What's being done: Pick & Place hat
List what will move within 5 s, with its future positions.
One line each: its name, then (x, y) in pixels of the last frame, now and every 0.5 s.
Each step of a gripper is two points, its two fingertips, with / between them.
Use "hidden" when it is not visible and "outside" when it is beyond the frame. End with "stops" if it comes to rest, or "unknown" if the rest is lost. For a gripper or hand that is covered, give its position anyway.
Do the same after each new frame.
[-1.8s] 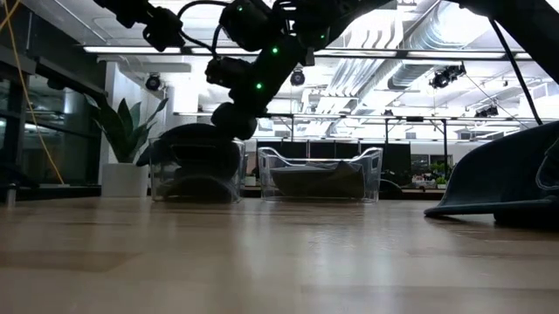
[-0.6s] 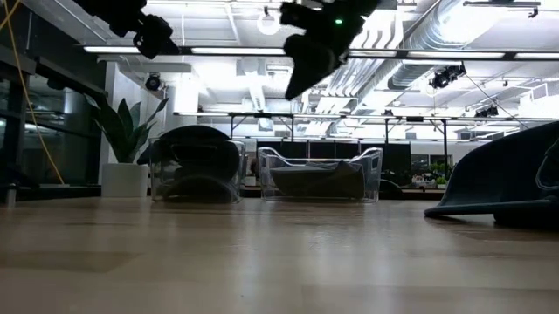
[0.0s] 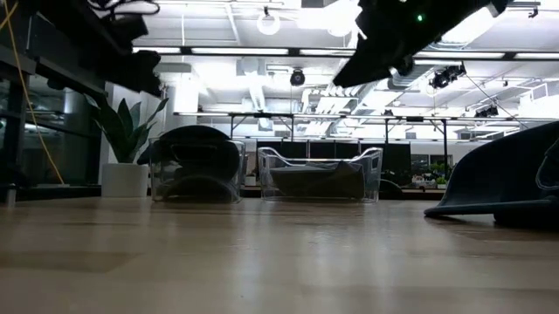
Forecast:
blue-gray baseball cap: (194, 152) (194, 152) (194, 152) (194, 152) (193, 152) (196, 152) (204, 151) (201, 160) (201, 164) stops
robot's left gripper: (141, 90)/(160, 95) (135, 123)/(153, 120) (147, 135)/(163, 129) (153, 145)/(169, 139) (161, 142)/(166, 140) (170, 132)/(171, 132) (192, 121)/(192, 121) (202, 143)/(202, 143) (196, 152)/(196, 152) (193, 154)/(193, 154) (196, 169)/(196, 169)

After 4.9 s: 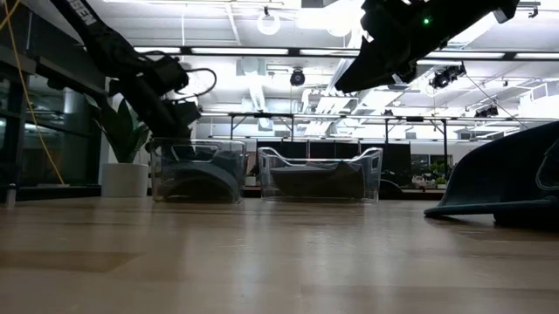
robot's left gripper: (196, 164)/(196, 164) (200, 167)/(202, 166) (199, 156)/(208, 153) (195, 137)/(205, 132) (206, 122)/(211, 110) (224, 100)/(221, 80) (242, 72)/(236, 49) (249, 87)/(242, 64) (249, 86)/(242, 64) (247, 87)/(240, 64) (245, 92)/(237, 69)
robot's right gripper: (334, 86)/(340, 89) (334, 86)/(339, 90) (334, 86)/(339, 90) (334, 86)/(339, 90) (343, 83)/(348, 86) (392, 80)/(398, 86) (480, 98)/(485, 105) (513, 115)/(518, 117) (517, 129)/(522, 129) (520, 131)/(526, 130) (536, 168)/(542, 167)

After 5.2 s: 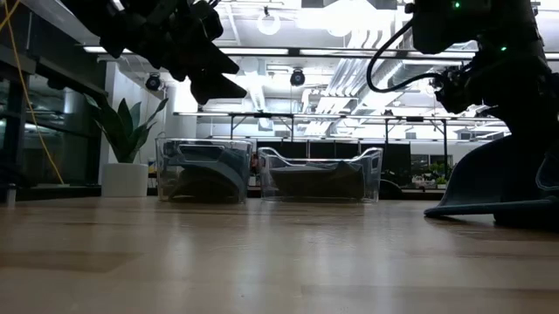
dark teal baseball cap: (510, 179) (460, 143) (411, 108) (361, 72) (318, 68) (320, 62) (311, 67) (296, 75) (280, 77) (272, 76) (270, 76)
robot's left gripper: (244, 93)/(236, 70) (237, 89)/(231, 69) (202, 75)/(196, 54) (196, 77)/(192, 55) (208, 57)/(206, 30) (219, 48)/(220, 15) (233, 64)/(237, 32) (233, 66)/(228, 61) (237, 56)/(231, 54) (235, 55)/(234, 54) (234, 58)/(234, 58)
robot's right gripper: (538, 167)/(542, 166) (520, 153)/(520, 153) (448, 95)/(448, 95) (371, 37)/(372, 37) (325, 26)/(325, 25) (325, 20)/(325, 19) (325, 20)/(325, 19) (308, 31)/(308, 30) (294, 40)/(294, 39) (286, 38)/(286, 37) (283, 39)/(285, 33)

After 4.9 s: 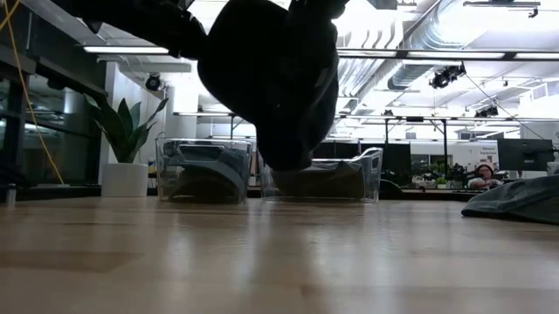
dark teal baseball cap: (272, 78) (263, 64) (242, 56) (220, 65) (210, 86) (209, 105) (207, 120) (204, 136) stops
robot's left gripper: (234, 58)/(234, 58) (231, 44)/(230, 44) (204, 41)/(204, 41) (187, 28)/(187, 28) (189, 61)/(189, 61) (193, 82)/(194, 82) (189, 107)/(189, 107) (186, 131)/(186, 132) (190, 121)/(193, 128) (185, 115)/(187, 124) (186, 105)/(189, 117)
robot's right gripper: (283, 40)/(285, 36) (302, 2)/outside outside (336, 14)/(348, 17) (345, 35)/(357, 40) (344, 68)/(357, 70) stops

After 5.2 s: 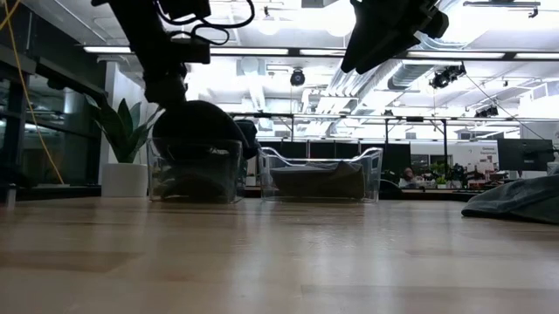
dark teal baseball cap: (202, 135) (202, 135) (202, 135) (202, 135) (202, 135) (202, 135) (203, 141) (204, 140) (204, 140) (204, 145) (204, 147)
robot's left gripper: (187, 112)/(188, 122) (188, 110)/(188, 121) (188, 111)/(188, 122) (188, 111)/(188, 122) (188, 111)/(188, 122) (188, 111)/(188, 122) (188, 112)/(187, 122) (191, 104)/(190, 114) (188, 94)/(187, 101) (184, 84)/(187, 91) (172, 80)/(177, 87)
robot's right gripper: (344, 71)/(357, 72) (302, 59)/(315, 61) (231, 76)/(238, 73) (216, 106)/(220, 103) (215, 101)/(215, 100) (218, 105)/(218, 105) (216, 125)/(216, 125) (220, 128)/(220, 128) (220, 129)/(220, 129) (214, 126)/(214, 126) (205, 122)/(205, 122)

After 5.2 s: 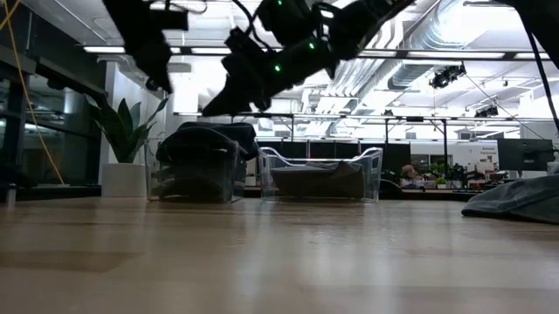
dark teal baseball cap: (204, 147) (204, 147) (204, 149) (200, 155) (197, 157) stops
robot's left gripper: (167, 85)/(171, 92) (157, 88)/(162, 93) (164, 81)/(168, 82) (162, 86)/(166, 87) (162, 86)/(166, 87) (161, 87)/(165, 88) (153, 92)/(157, 93) stops
robot's right gripper: (202, 110)/(202, 110) (223, 122)/(223, 122) (215, 126)/(215, 126) (199, 158)/(199, 158) (197, 150)/(197, 150) (211, 123)/(211, 123) (273, 123)/(273, 123) (256, 137)/(256, 137) (249, 137)/(249, 137) (224, 134)/(224, 134) (215, 145)/(215, 145)

